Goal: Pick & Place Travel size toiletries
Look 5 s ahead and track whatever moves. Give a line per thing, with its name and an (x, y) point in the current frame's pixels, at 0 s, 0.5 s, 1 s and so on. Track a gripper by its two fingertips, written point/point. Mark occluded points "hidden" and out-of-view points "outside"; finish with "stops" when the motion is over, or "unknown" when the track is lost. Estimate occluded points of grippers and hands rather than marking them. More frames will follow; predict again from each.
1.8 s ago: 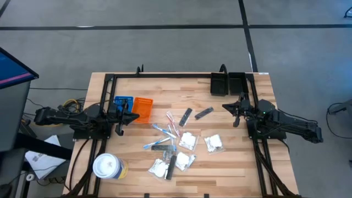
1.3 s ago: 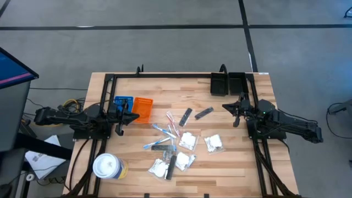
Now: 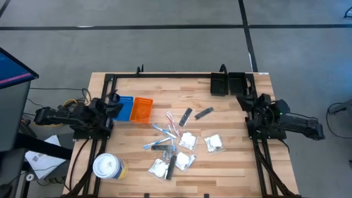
black comb in clear wrapper: (204, 113) (204, 113) (204, 113) (204, 114) (203, 115) (202, 117) (202, 120) (202, 123) (202, 126) stops
robot's left gripper: (124, 104)/(124, 105) (132, 110)/(132, 110) (155, 112)/(155, 113) (190, 105)/(190, 106) (198, 110)/(198, 110) (198, 112)/(198, 112) (194, 120)/(194, 120) (198, 132)/(198, 132) (196, 131)/(196, 131) stops
robot's right gripper: (237, 97)/(237, 97) (223, 106)/(223, 106) (209, 106)/(210, 102) (208, 106)/(208, 104) (206, 108)/(207, 108) (211, 110)/(211, 110) (210, 120)/(210, 120) (210, 117)/(210, 117) stops

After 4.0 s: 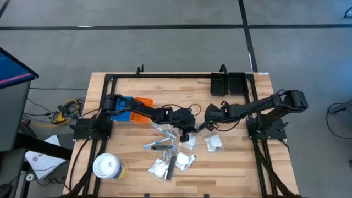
black comb in clear wrapper: (202, 126) (202, 126) (201, 126) (201, 127) (201, 125) (198, 122) (196, 120) (195, 120) (195, 120) (195, 125) (194, 130)
robot's left gripper: (196, 131)/(196, 131) (196, 131)/(196, 131) (195, 130)/(195, 130) (198, 131)/(198, 131) (195, 131)/(195, 131) (189, 127)/(189, 127) (189, 123)/(189, 124) (195, 117)/(195, 117) (196, 115)/(196, 115) (200, 119)/(200, 119) (197, 129)/(197, 129)
robot's right gripper: (211, 114)/(211, 114) (210, 114)/(210, 114) (210, 115)/(210, 115) (210, 115)/(210, 115) (210, 116)/(210, 116) (210, 116)/(210, 116) (208, 117)/(208, 117) (203, 118)/(203, 118) (204, 116)/(204, 116) (205, 116)/(205, 116) (207, 117)/(207, 117)

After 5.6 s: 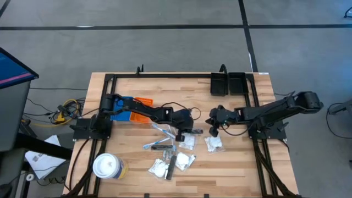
robot's left gripper: (191, 130)/(191, 130) (185, 144)/(185, 144) (186, 132)/(186, 132) (186, 132)/(186, 132) (186, 131)/(186, 131) (186, 130)/(186, 130) stops
robot's right gripper: (205, 121)/(205, 121) (205, 119)/(205, 119) (204, 121)/(204, 121) (201, 132)/(202, 126) (201, 133)/(202, 125) (201, 134)/(201, 127) (198, 134)/(199, 127) (199, 134)/(199, 127) (199, 134)/(199, 128) (199, 134)/(199, 127) (200, 130)/(201, 123)

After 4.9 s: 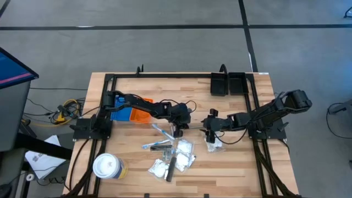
black comb in clear wrapper: (194, 128) (193, 129) (194, 125) (208, 103) (230, 84) hidden hidden hidden hidden hidden (235, 84)
robot's left gripper: (186, 128)/(186, 128) (186, 128)/(186, 128) (185, 125)/(185, 125) (179, 111)/(179, 111) (177, 119)/(177, 119) stops
robot's right gripper: (200, 130)/(201, 123) (198, 130)/(199, 123) (199, 129)/(199, 129) (213, 106)/(214, 106) (237, 90)/(237, 90) (238, 86)/(238, 86) (237, 86)/(239, 85) (233, 85)/(240, 83) (217, 86)/(222, 82) (205, 90)/(209, 86) (199, 112)/(200, 108)

